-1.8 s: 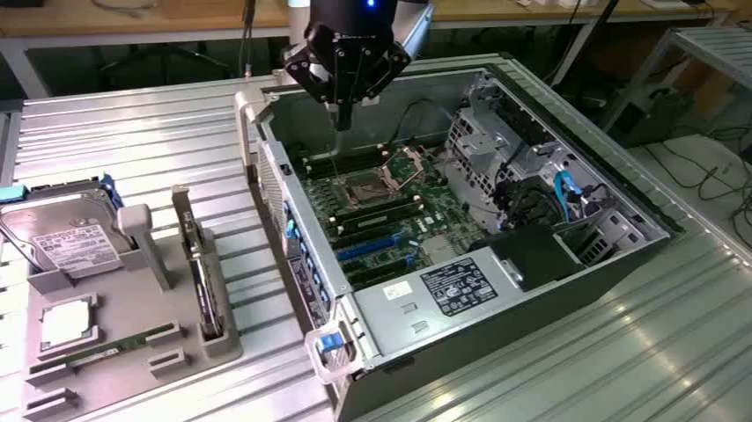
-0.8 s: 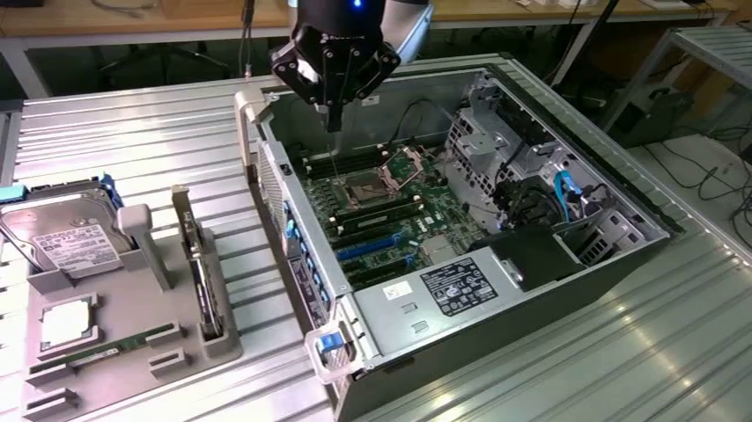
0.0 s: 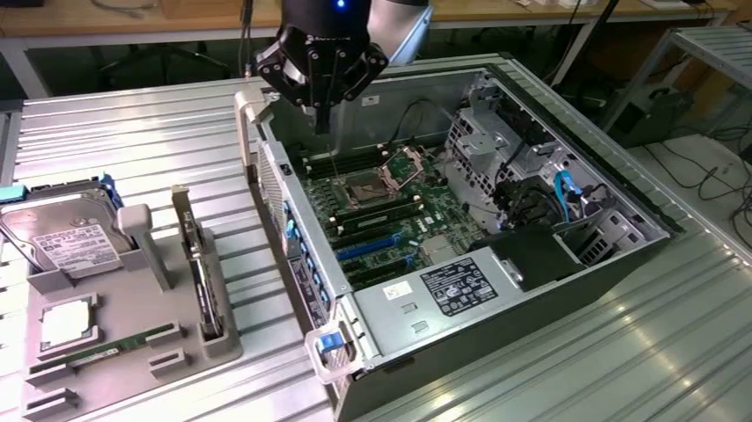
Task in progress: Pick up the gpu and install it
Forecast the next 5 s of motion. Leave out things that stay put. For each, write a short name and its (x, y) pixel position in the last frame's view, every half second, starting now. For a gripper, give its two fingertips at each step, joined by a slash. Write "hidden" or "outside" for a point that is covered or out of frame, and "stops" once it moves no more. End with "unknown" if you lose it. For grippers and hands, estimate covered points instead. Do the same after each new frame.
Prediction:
gripper: (323, 128)/(320, 129) (320, 129)/(316, 129) (316, 129)/(313, 130) (313, 130)/(309, 130) (310, 130)/(306, 131) (306, 131)/(302, 132) (302, 132)/(298, 133) (299, 133)/(295, 133) (297, 133)/(293, 134) (294, 134)/(290, 135) (290, 135)/(286, 135)

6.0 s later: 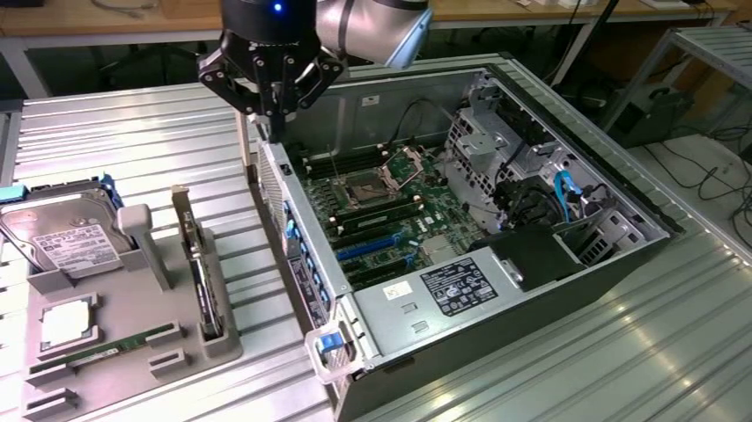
gripper: (281, 137)/(277, 137) (277, 137)/(273, 138) (273, 138)/(269, 139) (270, 139)/(266, 140) (265, 140)/(261, 141) (258, 143)/(253, 143) (251, 146)/(247, 147) (243, 151)/(239, 151) (236, 155)/(232, 155) (229, 159)/(225, 159) (223, 163)/(218, 163)

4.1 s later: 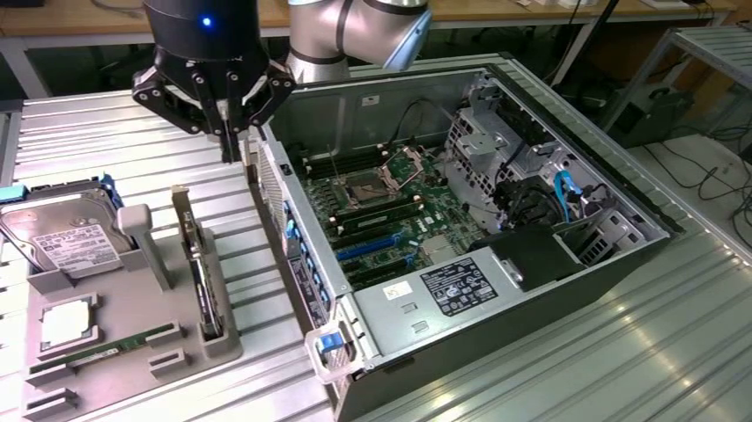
gripper: (235, 155)/(230, 156) (228, 159)/(224, 160) (221, 163)/(216, 164) (214, 168)/(209, 168) (207, 172)/(202, 173) (199, 176)/(195, 177) (192, 180)/(187, 181) (182, 186)/(177, 186) (159, 194)/(154, 195) stops

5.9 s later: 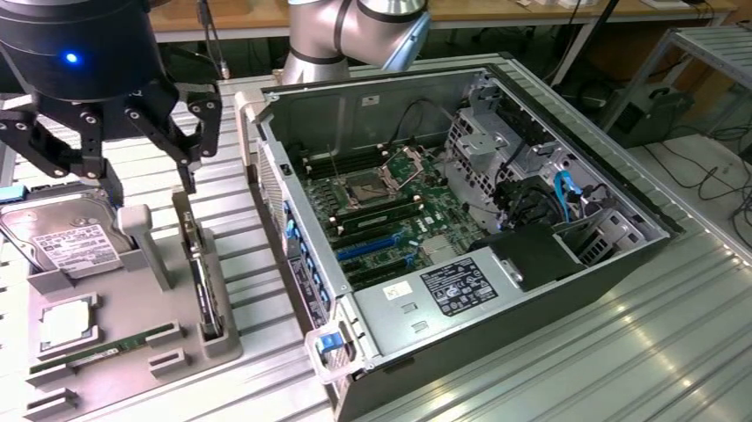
gripper: (187, 187)/(123, 197) (194, 184)/(112, 197) (193, 187)/(111, 202) (198, 189)/(117, 206) (198, 191)/(119, 210) (199, 194)/(120, 212) (197, 206)/(132, 221) (197, 214)/(138, 228) (198, 218)/(140, 233) stops

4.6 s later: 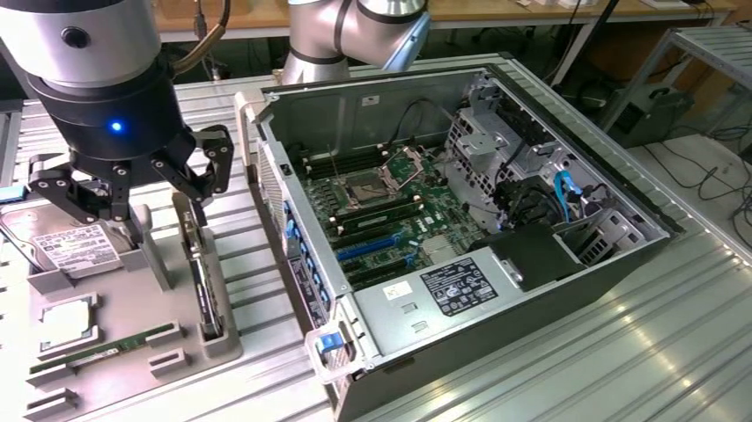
gripper: (199, 221)/(142, 235) (200, 223)/(143, 238) (200, 225)/(144, 239) (201, 227)/(145, 241) (201, 229)/(146, 243) (202, 230)/(147, 245) (203, 233)/(148, 247) (205, 239)/(151, 254) (206, 245)/(153, 259) (208, 249)/(157, 264) (212, 253)/(161, 268)

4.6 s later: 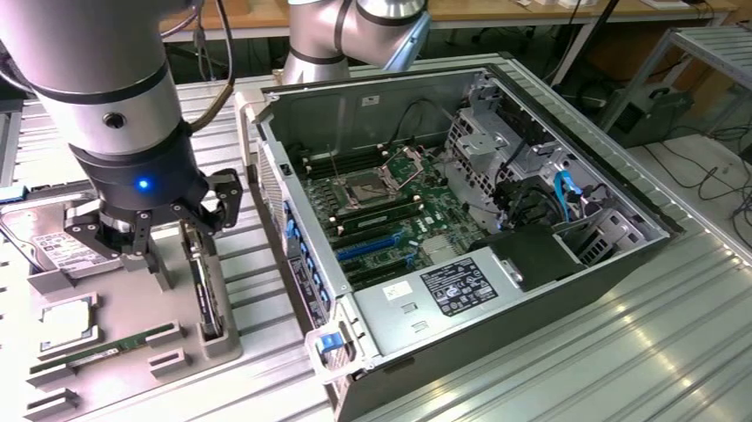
gripper: (210, 250)/(158, 265) (212, 254)/(162, 268) (214, 257)/(165, 272) (216, 260)/(167, 275) (218, 262)/(170, 277) (219, 264)/(171, 278) (220, 266)/(172, 280) (221, 267)/(173, 281) (222, 268)/(175, 282) (223, 270)/(176, 285) (224, 275)/(177, 289)

